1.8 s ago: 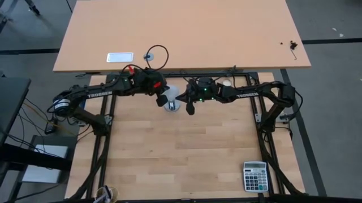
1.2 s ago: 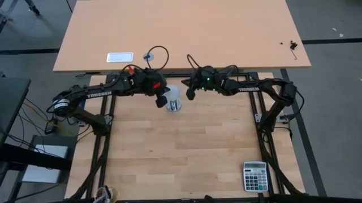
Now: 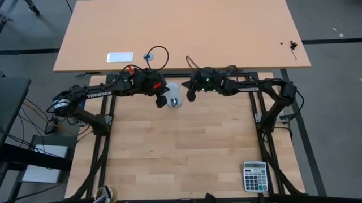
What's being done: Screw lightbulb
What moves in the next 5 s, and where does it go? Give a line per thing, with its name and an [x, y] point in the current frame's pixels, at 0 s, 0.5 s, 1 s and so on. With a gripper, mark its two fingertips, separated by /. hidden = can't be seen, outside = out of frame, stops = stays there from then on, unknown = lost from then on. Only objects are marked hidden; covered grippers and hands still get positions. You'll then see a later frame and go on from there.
white light bulb: [173, 91] [173, 91] [174, 91] [174, 91] [175, 91] [175, 90] [176, 89] [171, 95] [155, 104] [152, 114] [159, 125]
round silver lamp socket: [174, 101] [174, 101] [174, 101] [175, 101] [176, 101] [176, 101] [178, 101] [183, 100] stops
robot's left gripper: [169, 90]/[169, 90] [170, 88]/[170, 88] [167, 81]/[167, 81] [169, 83]/[169, 83] [169, 83]/[169, 83] [169, 84]/[169, 84] [169, 85]/[169, 85] [170, 89]/[170, 89] [169, 90]/[169, 90] [170, 93]/[170, 93] [173, 93]/[173, 93]
robot's right gripper: [181, 85]/[181, 84] [180, 90]/[180, 90] [179, 96]/[179, 96] [181, 95]/[181, 95] [182, 92]/[182, 92] [181, 93]/[181, 93] [183, 86]/[183, 86] [185, 82]/[185, 82] [186, 89]/[187, 88] [187, 95]/[187, 94] [188, 100]/[188, 100]

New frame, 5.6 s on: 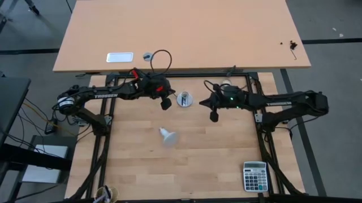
white light bulb: [169, 137] [161, 126] [154, 114] [146, 113] [141, 127] [150, 138] [167, 137] [173, 121] [165, 109] [151, 109] [142, 119]
robot's left gripper: [175, 91]/[175, 91] [176, 89]/[176, 89] [176, 89]/[176, 89] [177, 88]/[177, 88] [180, 87]/[180, 87] [180, 88]/[180, 88] [181, 88]/[181, 88] [172, 91]/[172, 91] [158, 96]/[158, 96] [144, 100]/[144, 100] [137, 100]/[137, 100]
robot's right gripper: [199, 103]/[199, 103] [210, 108]/[210, 108] [220, 111]/[220, 111] [224, 112]/[224, 112] stops

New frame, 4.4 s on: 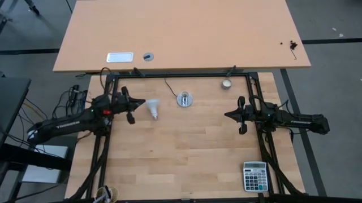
white light bulb: [153, 107] [144, 117] [142, 129] [151, 139] [164, 136] [174, 125] [170, 114] [159, 115] [148, 116] [141, 121] [141, 131]
robot's left gripper: [146, 100]/[146, 100] [138, 101]/[138, 101] [140, 102]/[140, 102] stops

